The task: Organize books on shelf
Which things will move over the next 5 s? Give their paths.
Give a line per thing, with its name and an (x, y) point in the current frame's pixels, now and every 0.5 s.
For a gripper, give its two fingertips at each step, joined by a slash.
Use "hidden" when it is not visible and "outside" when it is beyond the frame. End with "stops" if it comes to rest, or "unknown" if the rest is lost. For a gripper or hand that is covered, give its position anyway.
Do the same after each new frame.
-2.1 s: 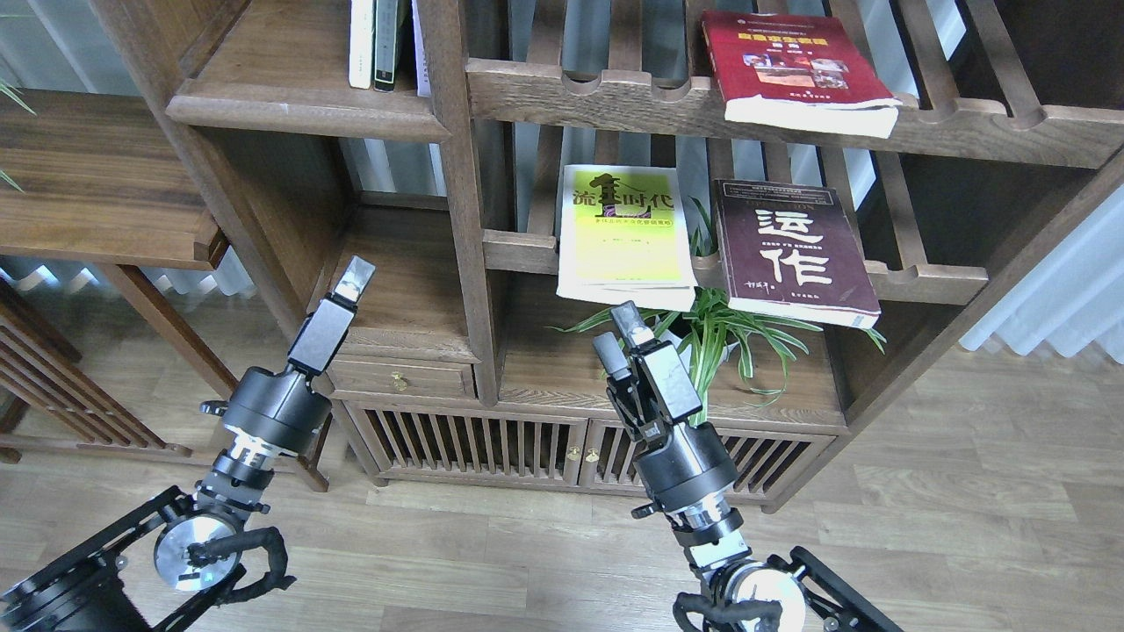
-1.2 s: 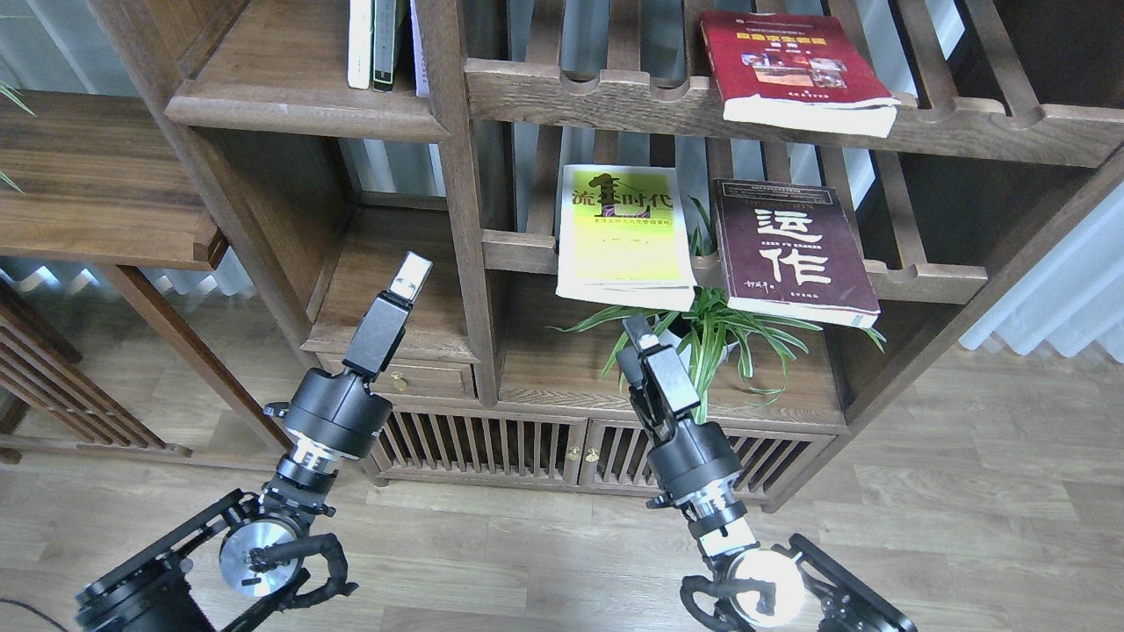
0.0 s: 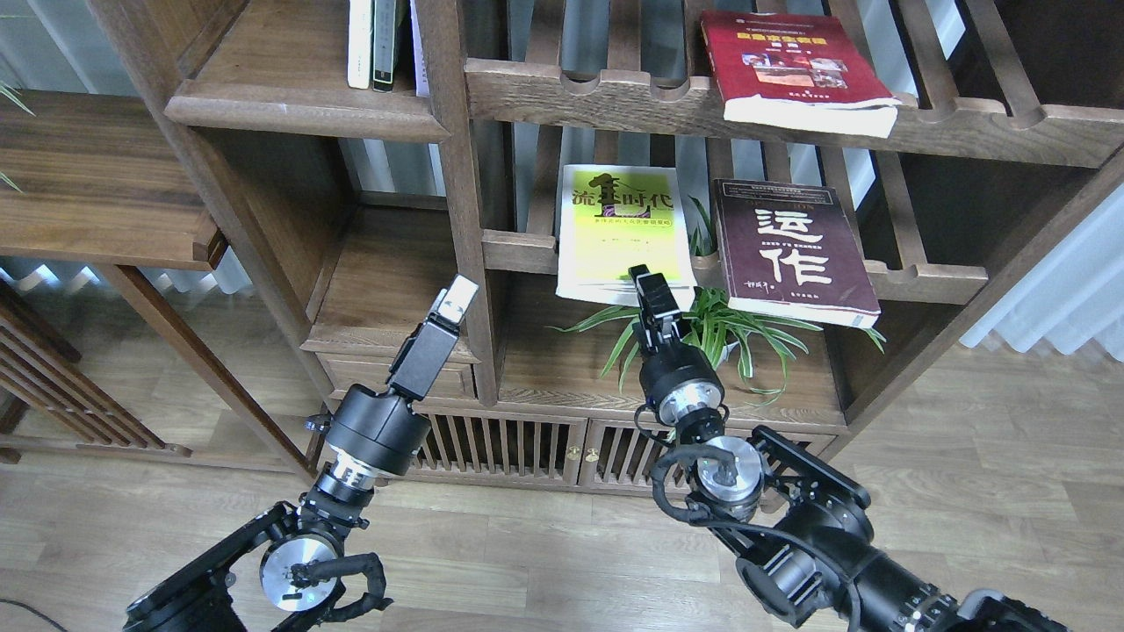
yellow-green book: (625, 233) (625, 233) (625, 233) (626, 232) (615, 224) (578, 204) (567, 197) (593, 230) (609, 289) (599, 310) (534, 337)
robot's left gripper: (431, 259)/(510, 310) (430, 267)/(509, 318) (424, 272)/(503, 321) (424, 277)/(503, 326) (420, 285)/(500, 332) (399, 276)/(480, 321) (365, 259)/(449, 302) (322, 244)/(410, 286) (269, 248)/(361, 287) (243, 283)/(332, 322) (257, 293)/(342, 330)
robot's right gripper: (677, 290)/(610, 309) (692, 265)/(625, 280) (682, 269)/(622, 284) (659, 270)/(634, 277) (648, 248)/(644, 249) (597, 222)/(592, 223) (603, 205)/(598, 206) (626, 252)/(620, 254) (641, 311)/(638, 312) (648, 326)/(645, 327) (582, 347)/(578, 349)

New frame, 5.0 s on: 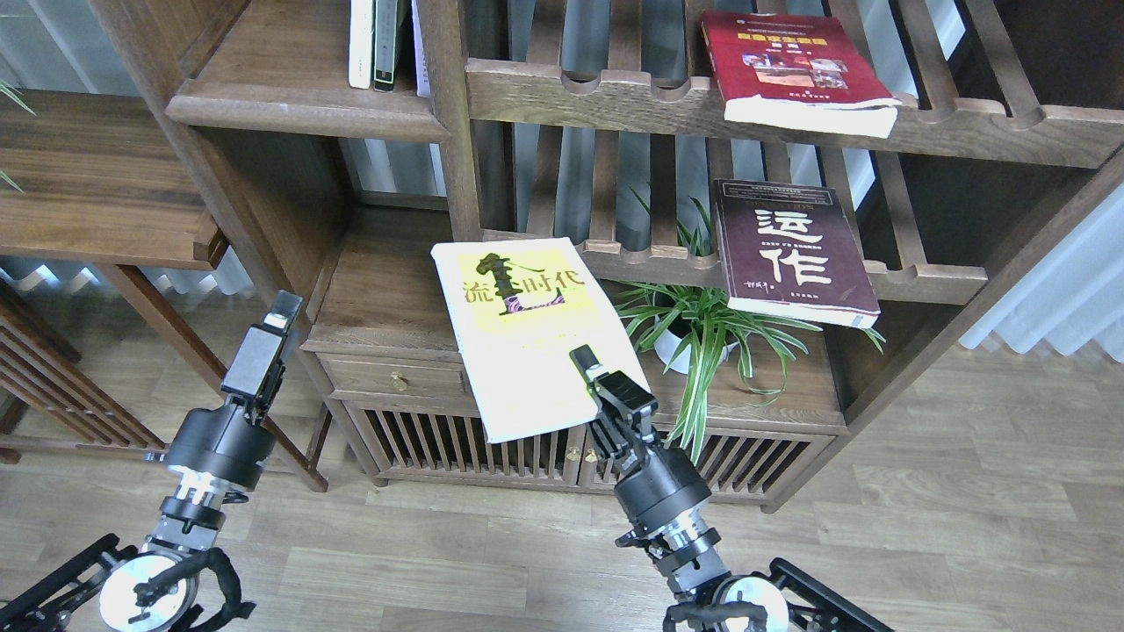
yellow-green book: (537, 335) (499, 356) (472, 370) (451, 396) (449, 403) (460, 416) (458, 413) (456, 414) (437, 395) (385, 355) (315, 275)
robot's left gripper: (251, 295)/(337, 332) (293, 320)/(365, 368) (334, 333)/(397, 386) (380, 365)/(435, 419) (408, 366)/(458, 415) (434, 385)/(455, 405) (446, 395)/(448, 398) (441, 397)/(445, 401) (430, 381)/(433, 384) (387, 351)/(389, 354) (353, 286)/(355, 289)
robot's right gripper: (585, 346)/(582, 347) (532, 367)/(529, 369) (502, 390)/(498, 393) (495, 397)/(492, 400) (492, 416)/(488, 419) (492, 429)/(488, 432) (495, 429)/(486, 437) (535, 407)/(470, 458) (563, 378)/(496, 425) (598, 365)/(531, 406) (603, 365)/(538, 407)

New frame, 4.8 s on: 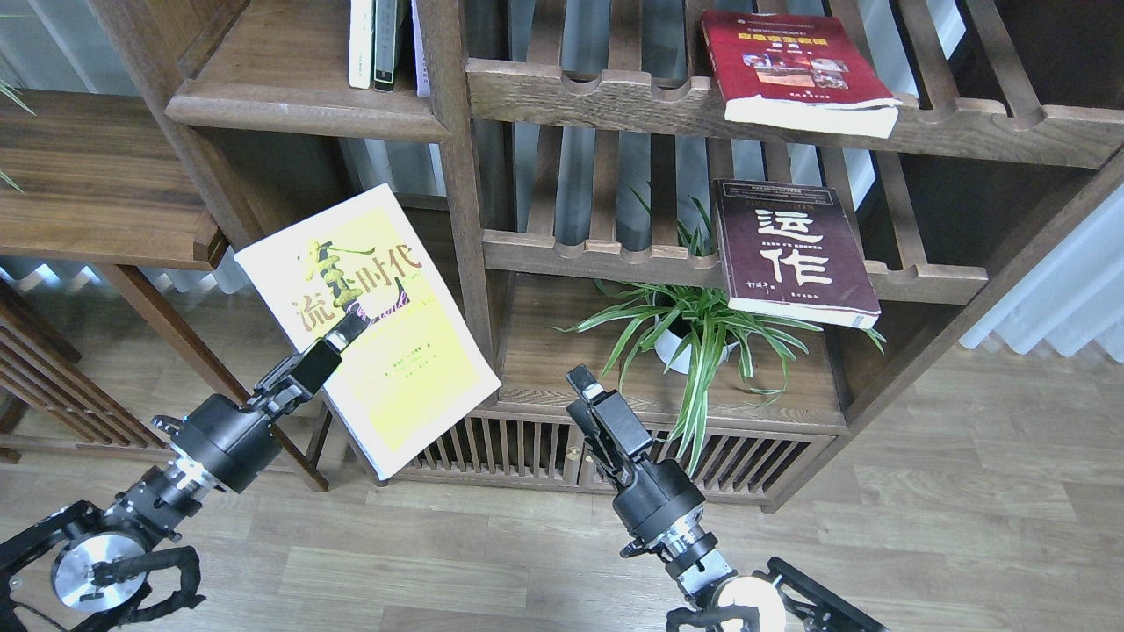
yellow-green book: (369, 328) (253, 213) (192, 131) (170, 38) (167, 1) (174, 0) (244, 0) (281, 0) (296, 0) stops
robot's left gripper: (367, 319)/(370, 321) (283, 219)/(286, 222) (122, 100)/(127, 103) outside outside outside outside outside outside outside outside
robot's right gripper: (605, 365)/(540, 406) (604, 368)/(539, 410) (599, 370)/(535, 413) (593, 376)/(529, 421) (589, 378)/(527, 423) (572, 379)/(509, 433) (565, 367)/(499, 421) (558, 362)/(491, 417) (558, 367)/(490, 422) stops

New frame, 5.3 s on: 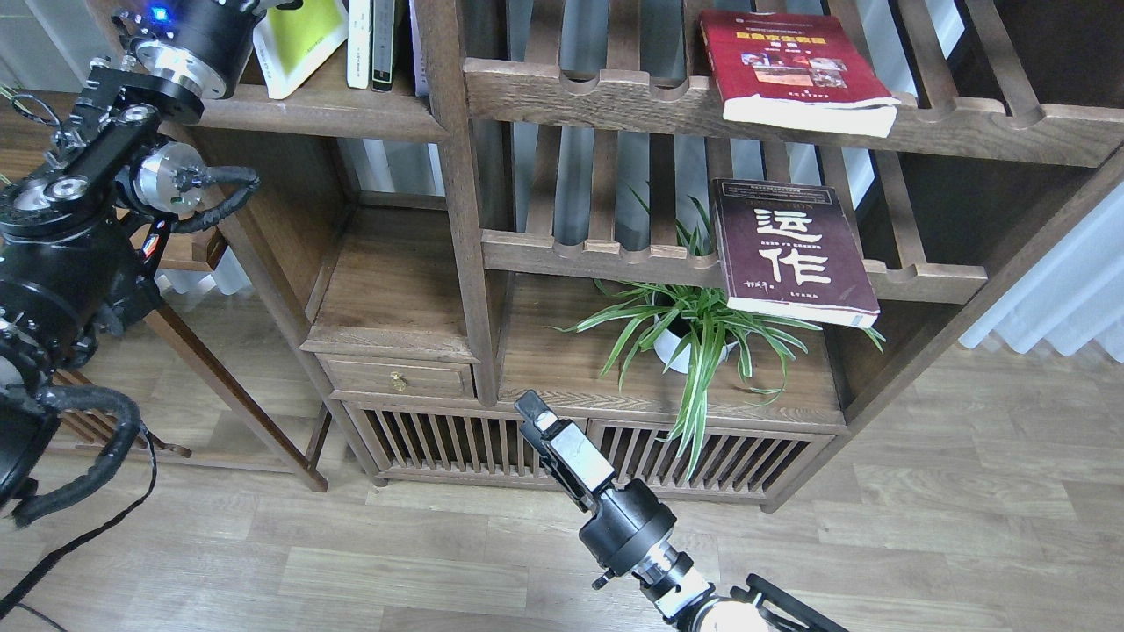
robot's left gripper: outside outside outside outside outside outside outside outside/(501, 36) (457, 147)/(540, 209) (426, 148)/(510, 204) (413, 132)/(501, 187)
robot's right gripper: (557, 377)/(490, 433) (557, 384)/(490, 439) (555, 389)/(489, 445) (557, 392)/(490, 447) (570, 353)/(497, 402) (619, 309)/(543, 345) (653, 290)/(578, 320) (694, 299)/(622, 322) (746, 278)/(672, 293) (758, 305)/(686, 319) (785, 303)/(716, 309)

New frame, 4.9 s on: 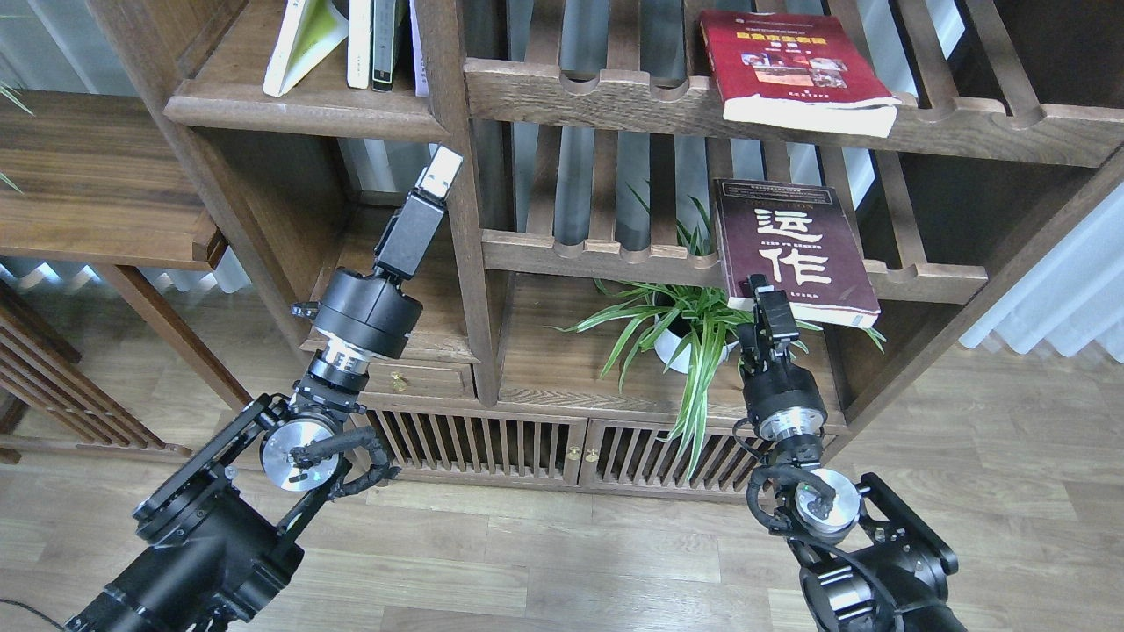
maroon book with large white characters: (796, 251) (796, 251) (796, 250) (800, 243) (776, 242) (722, 249) (662, 278) (598, 295) (545, 318) (507, 343) (509, 346)
robot's left gripper: (413, 132)/(501, 187) (419, 131)/(507, 187) (419, 129)/(506, 186) (417, 131)/(504, 188) (390, 139)/(479, 186) (454, 214)/(525, 268) (444, 252)/(500, 300) (424, 283)/(478, 330) (439, 289)/(491, 339) (454, 298)/(501, 347) (480, 327)/(491, 339)
robot's right gripper: (785, 300)/(715, 307) (817, 298)/(750, 299) (826, 278)/(803, 277) (828, 262)/(825, 262) (838, 243)/(833, 242) (752, 275)/(748, 275) (687, 304)/(683, 304) (629, 308)/(624, 309) (597, 331)/(591, 334) (562, 344)/(554, 348) (563, 346)/(555, 351)

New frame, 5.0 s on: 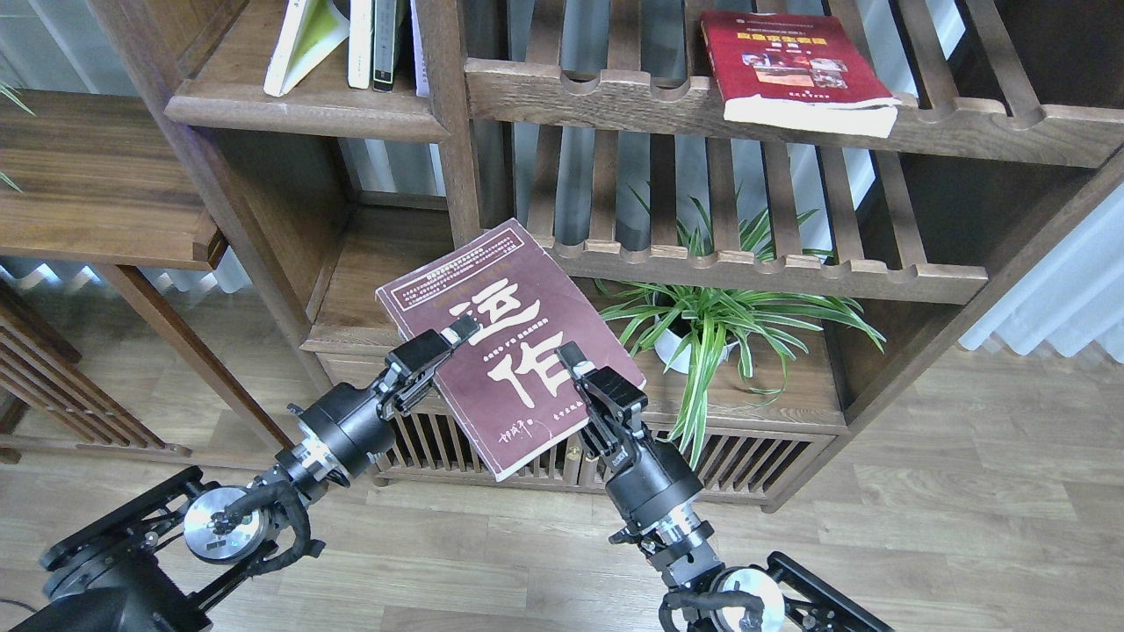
maroon book with large white characters: (509, 346) (506, 344) (499, 346) (463, 329) (373, 264) (292, 140) (221, 25) (173, 2) (150, 0) (211, 0) (204, 0)
robot's left gripper: (481, 326)/(490, 337) (482, 324)/(486, 329) (479, 325)/(485, 332) (440, 300)/(444, 306) (326, 214)/(331, 222) (202, 59)/(211, 69) outside outside outside outside outside
robot's right gripper: (563, 347)/(555, 351) (577, 342)/(543, 359) (605, 332)/(535, 366) (648, 312)/(577, 338) (649, 319)/(579, 346) (652, 323)/(584, 350) (652, 320)/(584, 347) (652, 318)/(584, 347) (654, 323)/(587, 351) stops

